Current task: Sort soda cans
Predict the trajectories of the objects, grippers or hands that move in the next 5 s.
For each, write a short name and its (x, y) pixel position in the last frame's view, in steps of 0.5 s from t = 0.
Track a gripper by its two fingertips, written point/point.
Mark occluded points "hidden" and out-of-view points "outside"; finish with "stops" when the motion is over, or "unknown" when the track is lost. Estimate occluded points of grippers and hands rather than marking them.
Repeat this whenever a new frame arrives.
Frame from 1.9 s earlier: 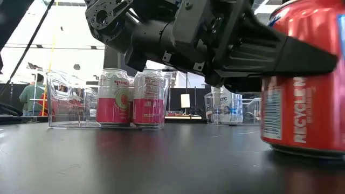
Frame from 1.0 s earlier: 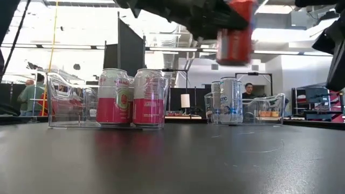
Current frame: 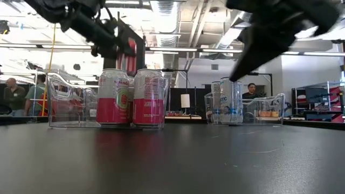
robot's left gripper: (126, 56)/(136, 54) (127, 84)/(138, 83) (126, 95)/(137, 96) (126, 97)/(138, 97) (126, 98)/(139, 98) (127, 98)/(140, 98) (125, 95)/(140, 95) (125, 77)/(140, 75) (133, 44)/(143, 37) (150, 19)/(146, 3) outside
robot's right gripper: (233, 80)/(233, 80) (202, 54)/(202, 54) (203, 54)/(203, 54) (203, 53)/(203, 53) (202, 52)/(202, 53) (202, 52)/(202, 53) (202, 53)/(202, 53) (202, 52)/(202, 52) (203, 46)/(203, 47) outside/(272, 5) outside

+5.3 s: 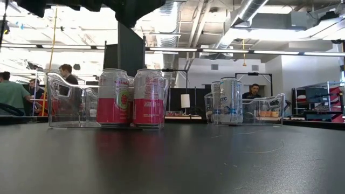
red soda can: hidden hidden hidden hidden hidden (326, 92) (287, 84) (232, 54) (178, 24) (139, 21) (131, 51)
robot's left gripper: outside outside (277, 54)/outside outside outside outside (329, 72)/outside outside outside (139, 18)/(144, 13) (138, 52)/(143, 50)
robot's right gripper: outside outside outside outside outside outside outside outside (288, 53)/(266, 59) (190, 11)/(191, 15) (162, 6)/(163, 6)

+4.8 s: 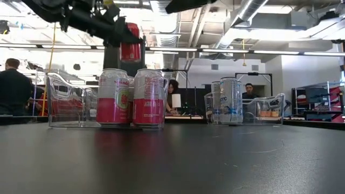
red soda can: (130, 43) (132, 64) (129, 70) (127, 74) hidden hidden hidden hidden hidden hidden hidden
robot's left gripper: (136, 43)/(141, 40) (137, 64)/(142, 63) (136, 71)/(141, 69) (130, 77)/(136, 76) (130, 94)/(137, 94) (136, 97)/(142, 96) (135, 99)/(142, 97) (134, 98)/(143, 96) (136, 84)/(144, 81) (127, 54)/(132, 47) (107, 26)/(97, 7)
robot's right gripper: (167, 12)/(168, 13) (159, 20)/(159, 20) (153, 36)/(153, 36) (157, 32)/(157, 32) (156, 32)/(156, 32) (156, 31)/(156, 31) (156, 31)/(156, 31) (156, 31)/(156, 31) (156, 32)/(156, 32) (156, 33)/(156, 33) (153, 29)/(153, 29)

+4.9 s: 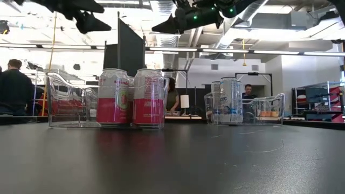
robot's left gripper: (113, 28)/(107, 13) (66, 24)/outside outside outside outside outside outside outside outside outside (68, 15)/(65, 1)
robot's right gripper: (153, 29)/(153, 29) (149, 30)/(149, 30) (139, 13)/(139, 13) (133, 2)/(133, 2) outside outside outside outside outside outside outside

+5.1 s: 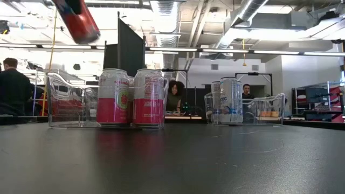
red soda can: (77, 17) (99, 62) hidden hidden hidden hidden hidden hidden hidden hidden hidden
robot's left gripper: (77, 23)/(80, 15) (99, 65)/(106, 65) (107, 95)/(113, 97) (110, 102)/(115, 104) (112, 95)/(117, 98) (118, 71)/(124, 71) (171, 16)/(174, 5) outside (326, 19)/outside outside outside
robot's right gripper: outside outside outside outside outside (197, 5)/(197, 5) outside outside outside outside outside

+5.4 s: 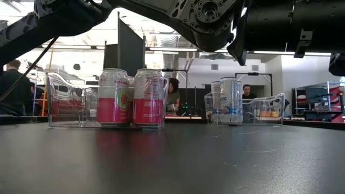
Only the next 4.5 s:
robot's right gripper: outside outside outside outside outside outside outside outside outside/(237, 2) (214, 16)/(214, 22)

